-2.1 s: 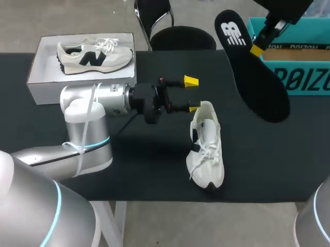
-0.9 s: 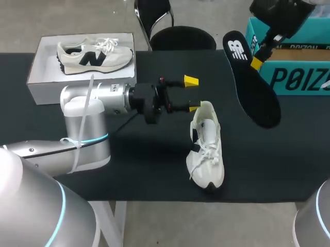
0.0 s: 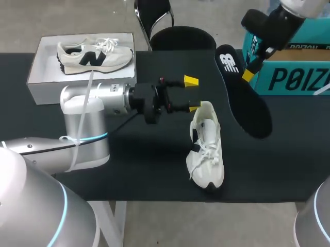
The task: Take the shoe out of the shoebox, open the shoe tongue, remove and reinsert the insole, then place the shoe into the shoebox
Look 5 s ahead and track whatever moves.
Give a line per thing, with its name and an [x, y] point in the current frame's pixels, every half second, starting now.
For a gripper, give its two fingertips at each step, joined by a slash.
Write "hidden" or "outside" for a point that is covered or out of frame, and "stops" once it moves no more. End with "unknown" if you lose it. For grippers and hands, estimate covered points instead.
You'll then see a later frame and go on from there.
black and blue insole: [243, 94] [240, 95] [235, 97] [232, 99] [234, 99] [229, 97] [229, 96] [225, 96] [218, 96] [211, 96] [206, 99]
robot's left gripper: [198, 84]/[201, 103] [198, 84]/[201, 103] [202, 89]/[204, 107] [201, 89]/[206, 104] [204, 97]/[209, 111] [216, 95]/[220, 106] [220, 95]/[222, 101] [222, 95]/[222, 96] [218, 95]/[218, 96] [203, 92]/[203, 93] [197, 95]/[198, 96]
robot's right gripper: [246, 80]/[247, 80] [242, 81]/[242, 81] [237, 82]/[237, 82] [232, 85]/[232, 85] [236, 84]/[236, 84] [229, 83]/[229, 83] [229, 82]/[229, 82] [230, 83]/[231, 83] [239, 77]/[248, 72] [240, 88]/[254, 76] [257, 95]/[273, 82]

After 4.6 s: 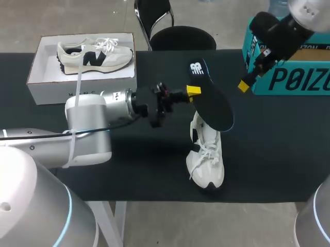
black and blue insole: [210, 96] [206, 100] [203, 101] [204, 92] [201, 84] [199, 75] [199, 75] [200, 67] [200, 64] [198, 67] [197, 72]
robot's left gripper: [201, 92]/[202, 93] [196, 96]/[196, 97] [194, 97]/[194, 98] [195, 84]/[195, 86] [193, 83]/[193, 85] [192, 79]/[192, 81] [192, 79]/[192, 81] [192, 73]/[192, 74] [193, 71]/[193, 71] [191, 70]/[191, 70] [192, 76]/[192, 76]
robot's right gripper: [241, 89]/[256, 76] [260, 97]/[275, 83] [264, 98]/[278, 84] stops

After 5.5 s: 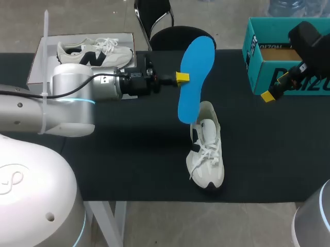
black and blue insole: [195, 78] [196, 78] [197, 79] [197, 79] [196, 78] [195, 78] [194, 75] [192, 73] [190, 77] [189, 82] [188, 90]
robot's left gripper: [189, 78]/[189, 78] [192, 80]/[192, 79] [192, 80]/[192, 79] [192, 80]/[192, 79] [192, 80]/[192, 79] [192, 80]/[192, 79] [187, 81]/[187, 81] [186, 81]/[186, 82] [186, 83]/[187, 84] [186, 80]/[186, 82] [181, 92]/[181, 93]
robot's right gripper: [264, 99]/[279, 85] [264, 99]/[279, 85] [255, 98]/[271, 79] [250, 89]/[269, 70] [245, 88]/[262, 70] stops

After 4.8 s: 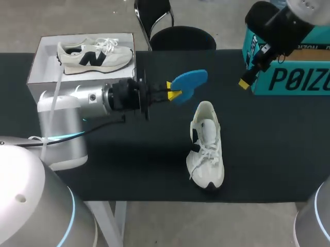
black and blue insole: [188, 85] [188, 96] [187, 103] [183, 108] [182, 103] [188, 95] [190, 87] [190, 82] stops
robot's left gripper: [181, 88]/[181, 90] [180, 93]/[180, 95] [181, 95]/[181, 96] [177, 101]/[177, 102] [177, 98]/[177, 98] [182, 93]/[182, 93] [185, 79]/[184, 79] stops
robot's right gripper: [243, 87]/[260, 68] [244, 87]/[261, 68] [244, 87]/[261, 68] [244, 87]/[261, 68] [244, 86]/[261, 68] [244, 86]/[261, 68] [243, 86]/[261, 68] [243, 78]/[259, 61] [243, 72]/[255, 67] [235, 70]/[246, 66] [225, 73]/[235, 70]

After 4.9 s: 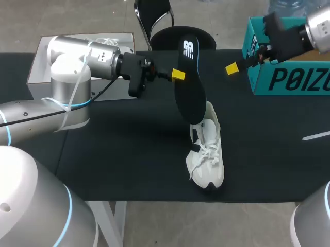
black and blue insole: [190, 82] [190, 82] [190, 82] [190, 82] [190, 82] [188, 82] [199, 81] [209, 81] [215, 76] [215, 67] [211, 72]
robot's left gripper: [184, 77]/[184, 77] [184, 77]/[184, 77] [184, 77]/[184, 77] [184, 77]/[184, 77] [184, 77]/[184, 77] [184, 77]/[184, 78] [184, 77]/[184, 78] [176, 77]/[171, 88] [154, 85]/[148, 105] stops
robot's right gripper: [228, 71]/[238, 68] [216, 73]/[225, 72] [205, 71]/[213, 69] [193, 74]/[201, 72] [189, 78]/[195, 77] [190, 80]/[191, 80] [193, 81]/[193, 81] [209, 83]/[209, 83] [220, 77]/[220, 77] [217, 66]/[217, 66] [213, 68]/[213, 68]

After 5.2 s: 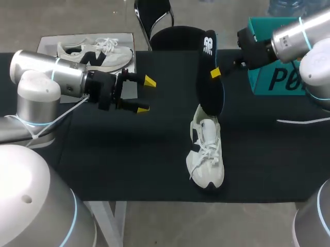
black and blue insole: [210, 76] [208, 87] [206, 98] [206, 109] [206, 115] [206, 115] [206, 116] [206, 119] [206, 122] stops
robot's right gripper: [212, 75]/[212, 75] [211, 86]/[212, 86] [209, 100]/[209, 100] [208, 112]/[209, 112] [206, 120]/[206, 120] [209, 112]/[211, 112] [211, 107]/[212, 107] [210, 111]/[210, 111] [210, 120]/[210, 120] [211, 112]/[211, 112] [210, 109]/[211, 109]

